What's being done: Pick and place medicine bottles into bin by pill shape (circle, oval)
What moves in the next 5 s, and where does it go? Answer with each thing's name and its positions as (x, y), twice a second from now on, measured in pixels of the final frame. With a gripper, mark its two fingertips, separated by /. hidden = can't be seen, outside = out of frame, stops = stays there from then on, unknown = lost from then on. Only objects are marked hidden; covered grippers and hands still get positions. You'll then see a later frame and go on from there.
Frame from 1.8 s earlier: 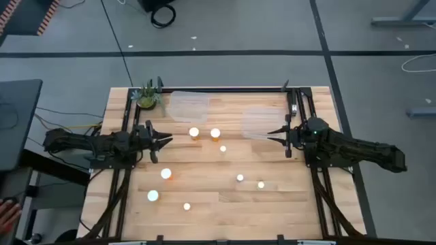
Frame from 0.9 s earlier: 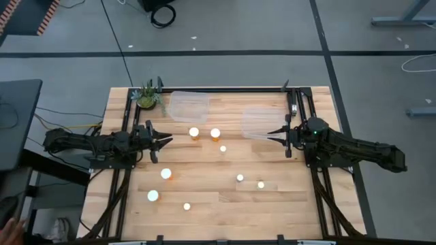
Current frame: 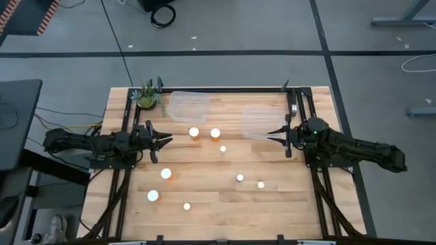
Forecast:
robot's left gripper: (173, 135)/(173, 138) (173, 135)/(173, 138) (172, 135)/(173, 137) (173, 148)/(173, 150) (174, 140)/(174, 142) (181, 139)/(181, 140) (187, 141)/(187, 143) (185, 137)/(186, 139) (183, 137)/(186, 139) (180, 138)/(185, 142) (186, 139)/(190, 145)

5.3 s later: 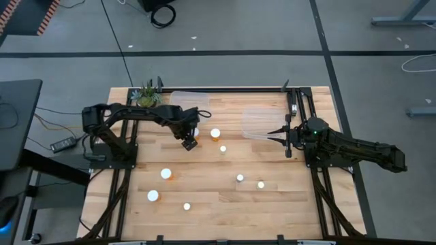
orange pill bottle with white cap: (194, 133) hidden hidden hidden hidden (186, 113) hidden hidden hidden (181, 102) (181, 102)
robot's left gripper: (186, 138)/(191, 144) (188, 134)/(195, 141) (193, 129)/(199, 137) (194, 131)/(198, 137) (192, 120)/(197, 126) (191, 101)/(197, 107) (189, 104)/(195, 110) (184, 100)/(190, 105) (179, 99)/(185, 105) (182, 94)/(188, 101) (200, 107)/(204, 116)

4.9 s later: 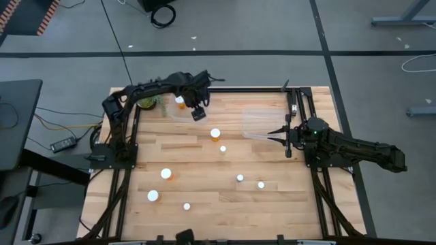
robot's left gripper: (197, 105)/(201, 114) (206, 113)/(207, 124) (210, 124)/(209, 135) (212, 127)/(211, 139) (217, 128)/(217, 140) (217, 130)/(217, 139) (218, 123)/(219, 131) (217, 99)/(219, 108) (200, 93)/(204, 101) (198, 100)/(202, 106) (199, 98)/(204, 105)

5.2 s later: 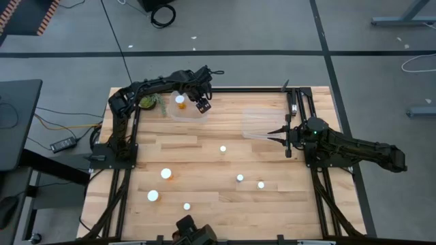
robot's left gripper: (200, 98)/(204, 105) (199, 98)/(204, 105) (195, 107)/(199, 116) (182, 137)/(184, 146) (159, 156)/(163, 165) (152, 170)/(159, 180) (159, 174)/(166, 186) (163, 169)/(169, 180) (165, 169)/(170, 177) (167, 164)/(172, 172) (177, 150)/(181, 158)

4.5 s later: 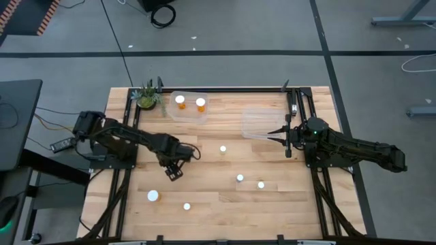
robot's left gripper: (167, 164)/(172, 172) (177, 150)/(181, 158) (188, 120)/(192, 127) (190, 115)/(194, 122) (196, 103)/(200, 110) (194, 105)/(198, 112) (193, 107)/(197, 116) (195, 106)/(199, 116) (196, 131)/(198, 143) (193, 152)/(195, 166) (168, 168)/(172, 179)

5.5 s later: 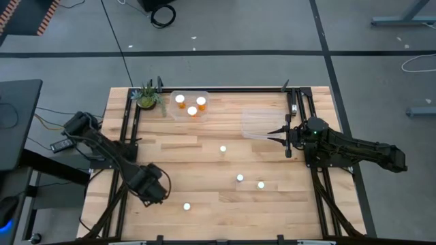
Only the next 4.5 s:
robot's left gripper: (138, 183)/(143, 191) (141, 196)/(148, 206) (147, 193)/(155, 205) (151, 194)/(157, 204) (157, 191)/(161, 200) (165, 182)/(169, 190) (168, 171)/(171, 179) (178, 145)/(180, 154) (179, 117)/(182, 125) (179, 106)/(182, 114)

